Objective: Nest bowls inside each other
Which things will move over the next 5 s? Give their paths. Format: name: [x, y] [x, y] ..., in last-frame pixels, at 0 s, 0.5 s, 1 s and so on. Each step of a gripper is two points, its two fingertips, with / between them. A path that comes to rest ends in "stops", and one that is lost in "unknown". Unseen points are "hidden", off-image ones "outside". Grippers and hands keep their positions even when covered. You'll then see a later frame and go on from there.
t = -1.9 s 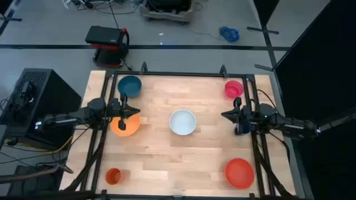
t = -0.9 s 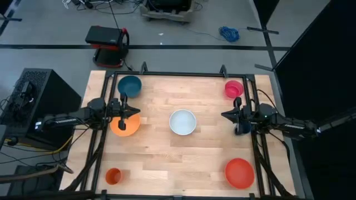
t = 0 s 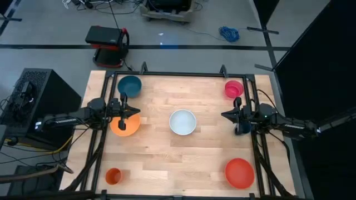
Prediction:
robot's left gripper: [141, 111]/[141, 112] [141, 111]/[141, 112] [141, 111]/[140, 111] [139, 108]/[139, 108] [136, 98]/[136, 98] [133, 90]/[135, 93] [127, 86]/[132, 95] [137, 93]/[141, 101] [157, 108]/[159, 116] [169, 113]/[172, 122] [169, 113]/[173, 121]

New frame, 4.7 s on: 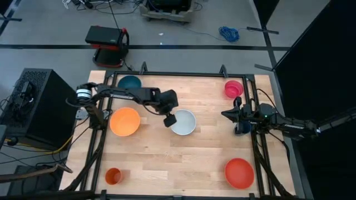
white bowl: [183, 122] [175, 120] [168, 118] [152, 114] [133, 114] [126, 117] [125, 119] stops
robot's left gripper: [171, 113]/[174, 121] [170, 113]/[174, 120] [171, 113]/[172, 114] [141, 101]/[141, 101] [122, 106]/[122, 106] [114, 111]/[114, 111] [115, 113]/[116, 113] [115, 114]/[118, 115] [116, 114]/[120, 116] [118, 108]/[123, 110] [130, 123]/[133, 126]

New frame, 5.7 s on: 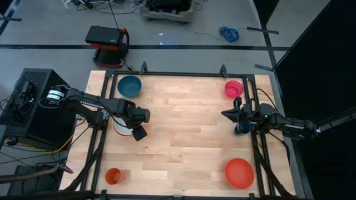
white bowl: [127, 122] [127, 122] [128, 121] [148, 121] [167, 121] [179, 121] [180, 122] [180, 122] [181, 119] stops
orange bowl: [127, 122] [127, 122] [128, 121] [148, 121] [168, 121] [180, 121] [180, 122] [180, 122] [181, 119] stops
robot's left gripper: [138, 129]/[140, 133] [138, 129]/[140, 133] [140, 130]/[141, 132] [152, 126]/[152, 126] [169, 127]/[169, 127] [177, 133]/[177, 133] [176, 133]/[176, 134] [176, 133]/[175, 136] [180, 122]/[177, 130] [181, 118]/[179, 126] [172, 114]/[172, 121]
robot's right gripper: [221, 113]/[221, 113] [221, 113]/[221, 113] [221, 113]/[221, 113] [221, 113]/[221, 113] [221, 113]/[221, 113] [221, 113]/[221, 113] [221, 113]/[221, 113] [221, 113]/[221, 113] [222, 112]/[222, 112] [227, 110]/[227, 110] [229, 113]/[229, 113]

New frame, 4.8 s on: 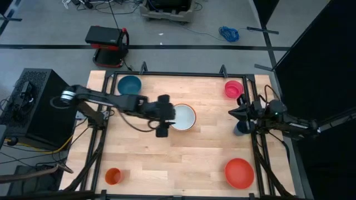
robot's left gripper: [176, 115]/[175, 122] [168, 113]/[169, 120] [167, 113]/[167, 120] [167, 111]/[167, 118] [167, 110]/[168, 116] [167, 108]/[168, 115] [168, 108]/[169, 114] stops
robot's right gripper: [228, 112]/[228, 112] [230, 121]/[230, 121] [239, 107]/[239, 107] [248, 99]/[248, 99] [268, 88]/[268, 88] [266, 105]/[266, 105] [265, 130]/[265, 130] [257, 125]/[257, 125] [252, 122]/[252, 122] [243, 124]/[243, 124] [239, 125]/[239, 125]

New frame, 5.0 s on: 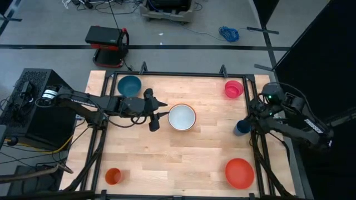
red bowl: [240, 173] [240, 173] [240, 173] [240, 173] [240, 173] [240, 173] [240, 173] [234, 172] [215, 160] [195, 120] [188, 114]
robot's left gripper: [168, 106]/[169, 112] [168, 105]/[169, 112] [168, 105]/[169, 112] [168, 106]/[169, 113] [167, 107]/[169, 113] [167, 107]/[169, 113] [167, 107]/[168, 113] [167, 107]/[168, 113] [167, 108]/[168, 114] [163, 106]/[165, 112] [159, 107]/[160, 112]
robot's right gripper: [239, 125]/[239, 125] [231, 134]/[231, 134] [234, 149]/[234, 149] [235, 156]/[235, 156] [236, 161]/[236, 161] [234, 165]/[233, 158] [233, 164]/[232, 157] [231, 161]/[231, 159] [211, 145]/[211, 145] [196, 112]/[196, 112] [191, 103]/[191, 103]

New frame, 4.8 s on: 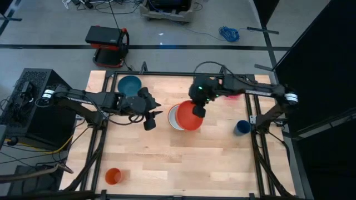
robot's left gripper: [161, 106]/[163, 111] [156, 108]/[157, 112] stops
robot's right gripper: [191, 103]/[191, 103] [189, 101]/[189, 101] [186, 103]/[186, 103] [186, 104]/[186, 104] [185, 105]/[185, 105] [186, 107]/[186, 107] [184, 106]/[184, 106] [183, 107]/[184, 104] [184, 106]/[184, 105] [184, 104]/[184, 103] [185, 103]/[185, 103]

